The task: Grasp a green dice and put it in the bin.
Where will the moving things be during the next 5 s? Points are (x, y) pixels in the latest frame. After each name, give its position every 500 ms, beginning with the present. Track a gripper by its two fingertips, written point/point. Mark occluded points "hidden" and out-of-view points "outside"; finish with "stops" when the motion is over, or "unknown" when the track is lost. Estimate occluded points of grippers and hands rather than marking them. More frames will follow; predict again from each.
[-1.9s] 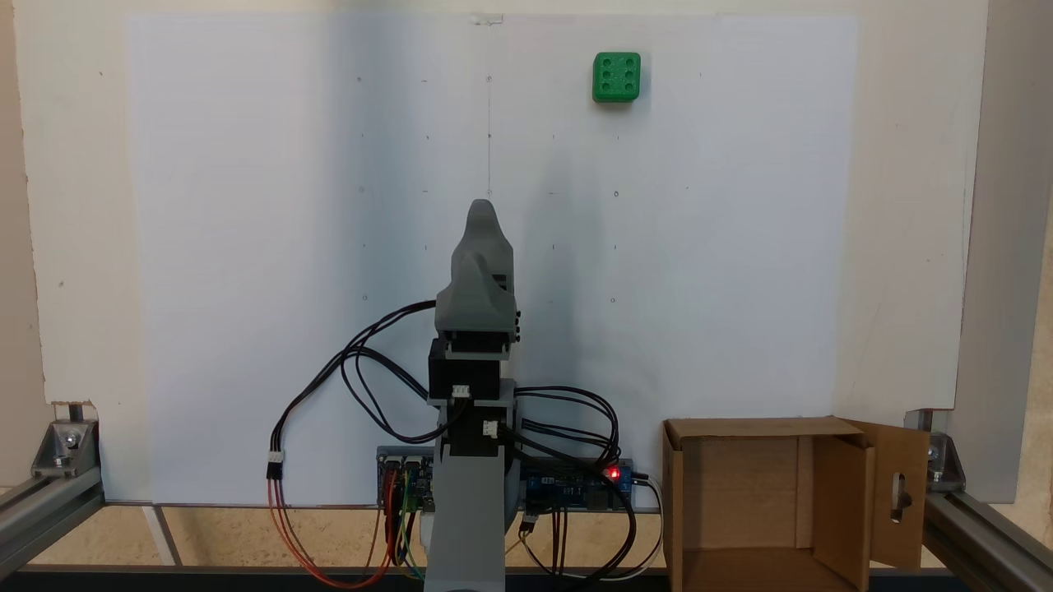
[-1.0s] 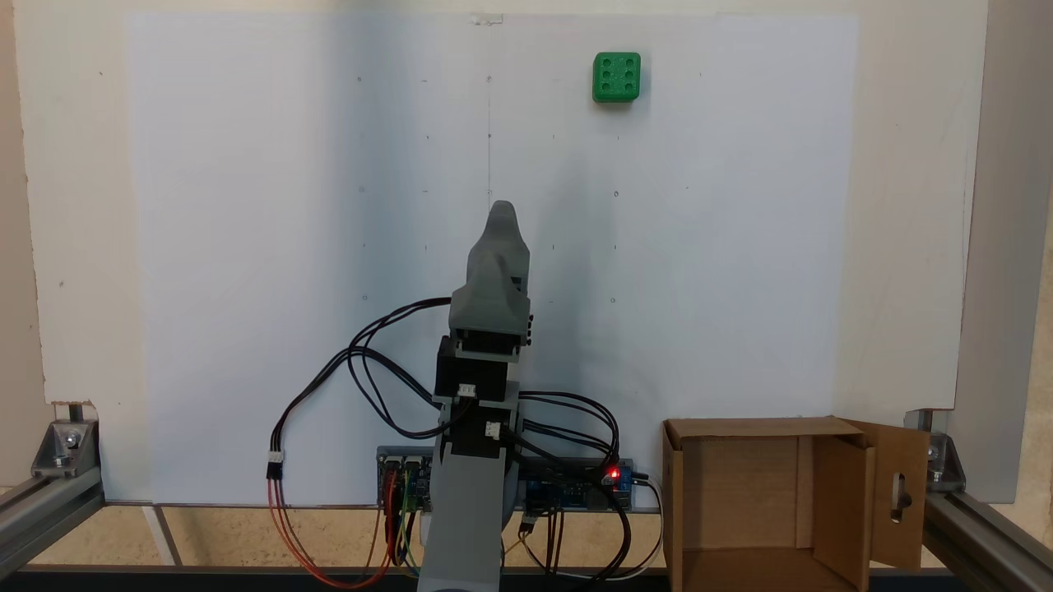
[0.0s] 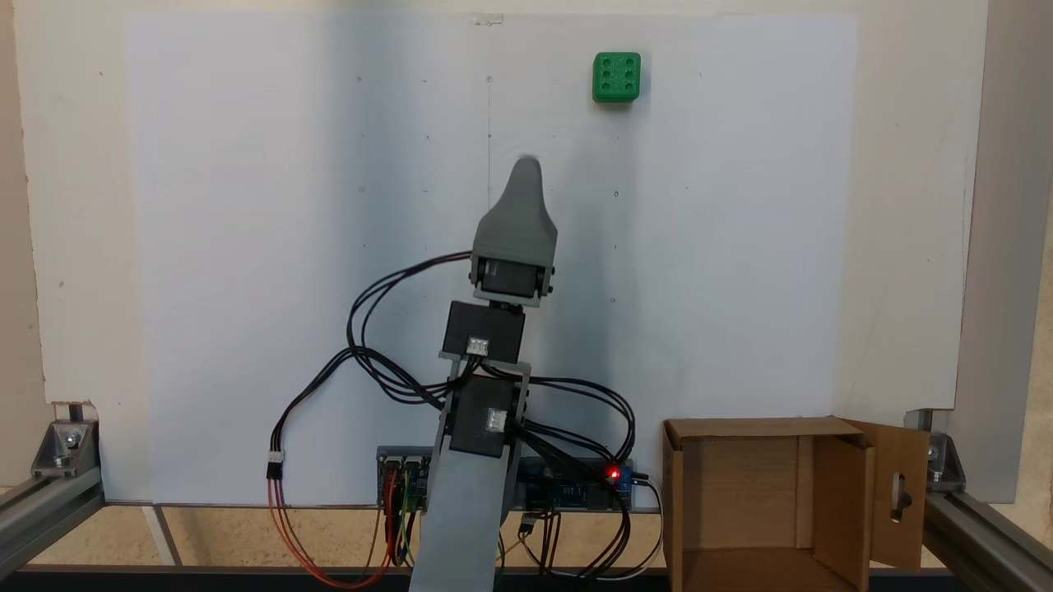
gripper: (510, 178)/(519, 165) (521, 122)/(519, 158) (565, 88)/(547, 165) (623, 10)/(595, 98) outside/(641, 74) outside/(639, 48) outside/(643, 43) outside/(641, 49) stops

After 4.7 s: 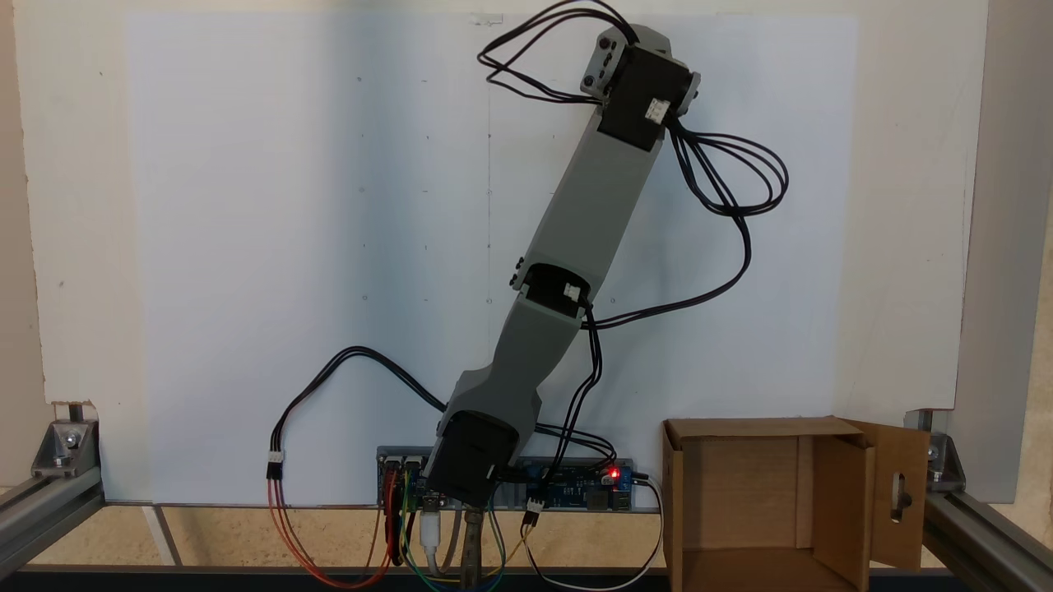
green dice: hidden hidden hidden hidden hidden hidden hidden (790, 355) (768, 499) (778, 525) (776, 536)
gripper: outside/(636, 55) outside/(639, 38) outside/(636, 43) outside/(627, 45) outside/(628, 40) (632, 2)/(628, 39) outside/(657, 32) (910, 348)/(869, 364) (858, 548)/(819, 545) (887, 538)/(817, 534) (947, 353)/(850, 371)

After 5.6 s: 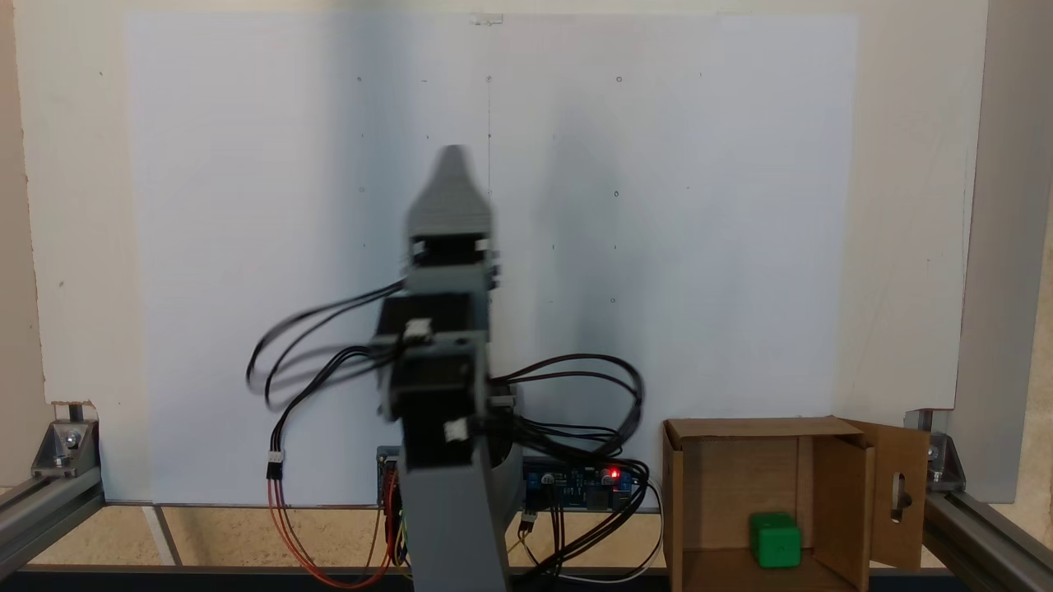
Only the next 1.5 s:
gripper: (425, 97)/(440, 162) (450, 135)/(459, 173) (495, 160)/(497, 172) (485, 227)/(491, 201)

